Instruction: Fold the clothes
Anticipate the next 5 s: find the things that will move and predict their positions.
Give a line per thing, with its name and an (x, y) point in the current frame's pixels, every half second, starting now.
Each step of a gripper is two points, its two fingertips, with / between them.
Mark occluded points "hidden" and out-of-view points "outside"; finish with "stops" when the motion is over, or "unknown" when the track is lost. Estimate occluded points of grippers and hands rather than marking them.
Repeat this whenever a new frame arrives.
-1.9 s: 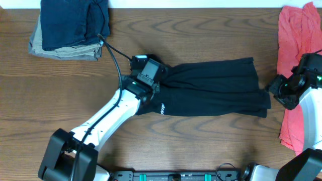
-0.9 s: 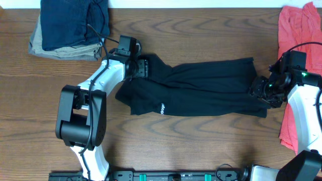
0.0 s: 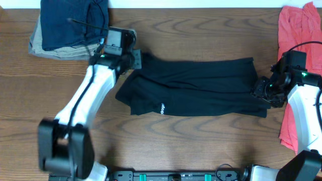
black shirt: (195, 88) (195, 89) (196, 91) (196, 91) (196, 91) (196, 91) (197, 92) (194, 97) (193, 99) (191, 99) (190, 99)
robot's left gripper: (137, 53)/(137, 54) (134, 62)/(134, 62) (136, 70)/(136, 70) (136, 70)/(136, 70) (136, 70)/(136, 70) (136, 70)/(136, 70) (140, 74)/(141, 74) (136, 95)/(136, 95) (134, 99)/(134, 99) (126, 105)/(138, 104) (129, 93)/(136, 92)
robot's right gripper: (251, 92)/(262, 98) (251, 88)/(264, 96) (252, 60)/(267, 67) (245, 55)/(259, 60) (240, 57)/(251, 60) (246, 60)/(246, 60) (260, 60)/(260, 60) (277, 82)/(277, 82) (280, 93)/(280, 93) (265, 99)/(274, 105) (260, 90)/(272, 98)

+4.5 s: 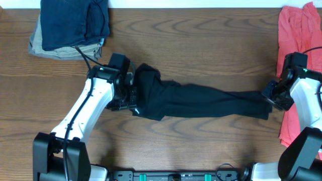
black shirt: (191, 99) (190, 99) (188, 99) (180, 99) (167, 100) (161, 100) stops
robot's left gripper: (126, 105)/(138, 104) (129, 93)/(136, 92) (148, 87)/(152, 88) (134, 92)/(135, 92) (114, 96)/(115, 96) (108, 97)/(110, 96) stops
robot's right gripper: (265, 99)/(274, 105) (260, 90)/(272, 98) (244, 95)/(244, 95) (243, 109)/(243, 109) (242, 108)/(242, 108) (227, 100)/(230, 101) (228, 100)/(230, 101) (232, 93)/(232, 93) (240, 86)/(240, 86) (228, 95)/(236, 98) (229, 100)/(236, 103)

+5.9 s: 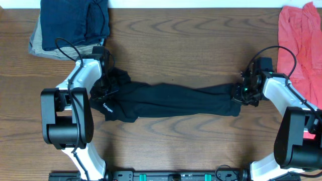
robot's left gripper: (108, 97)/(110, 96) (108, 97)/(110, 96) (108, 97)/(109, 97) (111, 84)/(112, 84) (125, 91)/(128, 91) (90, 94)/(93, 93) (107, 94)/(121, 89) (107, 100)/(123, 96) (109, 106)/(110, 106) (89, 108)/(107, 103) (115, 93)/(117, 92)
robot's right gripper: (233, 99)/(233, 99) (243, 90)/(243, 90) (242, 88)/(242, 88) (221, 91)/(223, 91) (217, 101)/(220, 102) (217, 105)/(220, 106) (216, 103)/(220, 104) (216, 104)/(220, 105) (217, 104)/(220, 104) (219, 106)/(220, 106) (215, 93)/(216, 93)

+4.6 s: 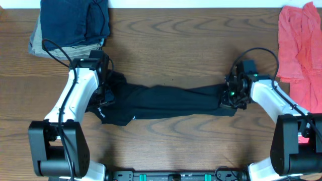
robot's left gripper: (90, 107)/(106, 102) (123, 89)/(125, 89) (129, 97)/(132, 96) (105, 106)/(106, 105) (87, 102)/(102, 96) (84, 104)/(107, 94) stops
robot's right gripper: (220, 104)/(220, 104) (214, 93)/(214, 93) (218, 102)/(218, 102) (229, 106)/(229, 106) (231, 91)/(255, 99) (236, 95)/(256, 104) (224, 99)/(238, 106) (223, 102)/(223, 102) (241, 99)/(241, 99) (229, 98)/(229, 98) (194, 96)/(194, 96)

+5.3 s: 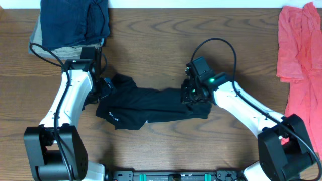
robot's left gripper: (86, 103)/(108, 93) (86, 103)/(108, 92) (86, 103)/(108, 92) (86, 105)/(109, 95) (86, 105)/(109, 95) (86, 105)/(109, 95) (86, 105)/(109, 95) (88, 104)/(110, 94) (85, 99)/(105, 88) (95, 102)/(112, 92) (112, 106)/(127, 98)
robot's right gripper: (183, 98)/(183, 98) (176, 95)/(176, 95) (161, 101)/(173, 102) (167, 92)/(185, 93) (170, 98)/(182, 98) (169, 104)/(169, 104) (159, 106)/(163, 106) (165, 97)/(187, 98) (221, 82)/(244, 90) (228, 81)/(251, 90) (228, 81)/(251, 90)

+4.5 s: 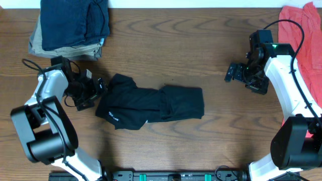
black shirt: (147, 104) (155, 104) (156, 105) (143, 105) (136, 100) (145, 101) (148, 104) (149, 105) (149, 104) stops
robot's left gripper: (94, 101)/(112, 91) (110, 106)/(125, 97) (127, 107)/(127, 107) (105, 104)/(106, 104) (106, 86)/(106, 85) (144, 86)/(145, 86) (152, 94)/(153, 95) (159, 101)/(164, 102) (161, 107)/(162, 107) (138, 89)/(141, 88) (155, 94)/(155, 94)

